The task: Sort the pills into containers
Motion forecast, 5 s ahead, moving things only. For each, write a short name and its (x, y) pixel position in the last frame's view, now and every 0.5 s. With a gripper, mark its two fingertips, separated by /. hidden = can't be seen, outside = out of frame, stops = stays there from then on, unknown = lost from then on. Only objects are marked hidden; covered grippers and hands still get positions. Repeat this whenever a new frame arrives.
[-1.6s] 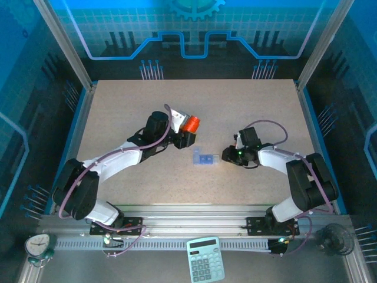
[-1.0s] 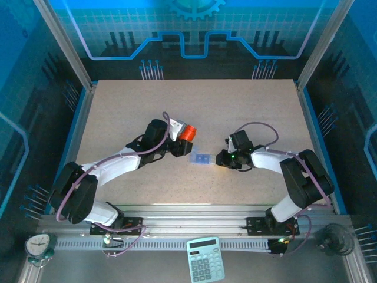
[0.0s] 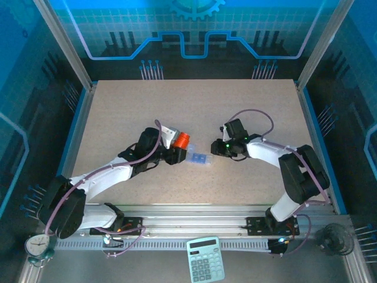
orange pill bottle: (180, 143) (180, 144) (180, 144) (180, 148) (180, 153) (181, 157) (183, 160) (182, 162) stops
robot's left gripper: (178, 148)/(186, 152) (178, 149)/(186, 153) (178, 149)/(186, 153) (178, 151)/(186, 154) (176, 157)/(184, 161) (177, 163)/(185, 166) (179, 165)/(187, 169) (177, 166)/(186, 170) stops
robot's right gripper: (212, 150)/(217, 151) (210, 151)/(214, 152) (209, 156)/(213, 157) (206, 152)/(216, 153) (208, 156)/(221, 155) (207, 161)/(220, 159) stops

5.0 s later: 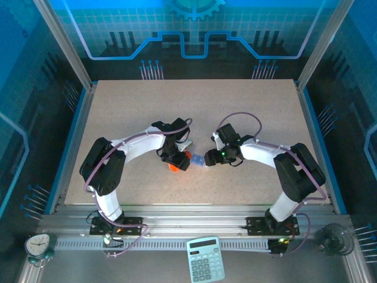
orange pill bottle: (180, 162) (180, 161) (180, 161) (180, 160) (180, 158) (180, 158) (180, 158) (180, 160) (180, 160) (182, 154) (184, 148)

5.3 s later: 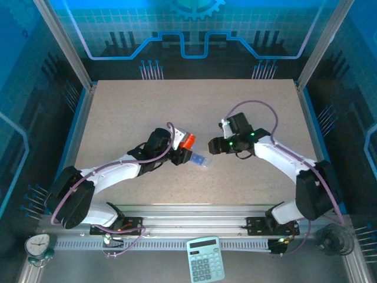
orange pill bottle: (186, 144) (197, 131) (205, 121) (208, 119) stops
robot's left gripper: (183, 147)/(191, 152) (195, 128)/(202, 136) (208, 119)/(213, 127) (213, 118)/(217, 127) (214, 121)/(218, 129) (213, 122)/(217, 129) (214, 122)/(217, 129) (214, 122)/(217, 130) (211, 121)/(214, 129) stops
robot's right gripper: (211, 148)/(224, 147) (215, 125)/(228, 127) (213, 116)/(227, 117) (211, 117)/(224, 118) (204, 116)/(216, 116) (209, 114)/(215, 115) (210, 113)/(216, 116) (233, 105)/(243, 111) (239, 127)/(253, 133) (234, 133)/(251, 135) (233, 140)/(248, 141)

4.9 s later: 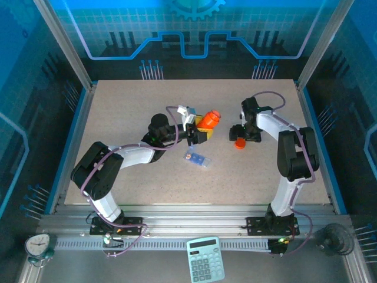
orange bottle cap: (240, 143) (240, 143) (239, 142) (237, 136) (234, 124) (232, 111) (230, 112) (226, 114) (223, 115) (221, 117) (220, 120)
robot's right gripper: (233, 140)/(249, 141) (232, 143)/(245, 143) (234, 145)/(245, 145) (234, 139)/(242, 139) (232, 119)/(239, 122) (229, 110)/(235, 112) (227, 110)/(232, 111) (224, 114)/(228, 116) (220, 115)/(224, 116) (220, 118)/(223, 119) (218, 120)/(221, 122)

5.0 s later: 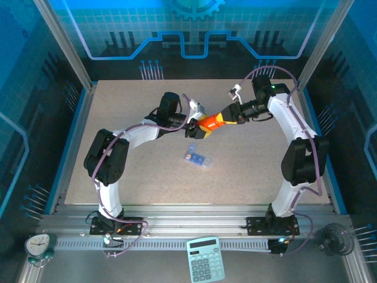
orange pill bottle: (209, 124) (207, 124) (207, 124) (211, 122) (213, 120) (212, 115) (211, 110) (213, 106) stops
orange bottle cap: (220, 120) (217, 121) (217, 121) (221, 119) (223, 116) (220, 109) (218, 103) (219, 98) stops
robot's left gripper: (211, 124)/(211, 133) (209, 125)/(210, 134) (208, 125)/(209, 133) (213, 123)/(214, 132) (216, 118)/(217, 128) (214, 116)/(215, 125) (211, 112)/(213, 120) (215, 108)/(218, 116) stops
robot's right gripper: (218, 120)/(221, 122) (215, 121)/(219, 124) (214, 120)/(218, 123) (209, 120)/(215, 124) (210, 114)/(219, 120) (226, 101)/(234, 108) (234, 101)/(241, 109) (229, 93)/(238, 96) (219, 91)/(230, 91) (216, 96)/(227, 95) (216, 95)/(225, 94)

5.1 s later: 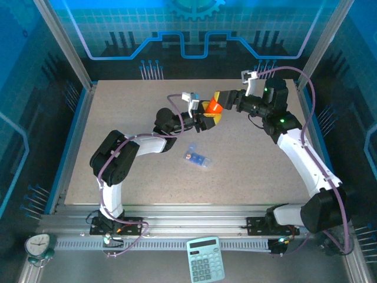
robot's left gripper: (218, 107)/(220, 116) (218, 108)/(220, 116) (221, 108)/(224, 117) (222, 110)/(227, 119) (223, 110)/(227, 119) (218, 109)/(220, 118) (220, 111)/(221, 120) (220, 112)/(221, 120) (220, 112)/(221, 121) stops
robot's right gripper: (216, 94)/(225, 93) (217, 95)/(223, 94) (218, 95)/(226, 96) (219, 97)/(228, 99) (220, 97)/(235, 98) (224, 92)/(234, 88) (213, 99)/(221, 93) (214, 99)/(219, 96) (214, 99)/(220, 98) (214, 100)/(222, 100) (215, 100)/(229, 100)

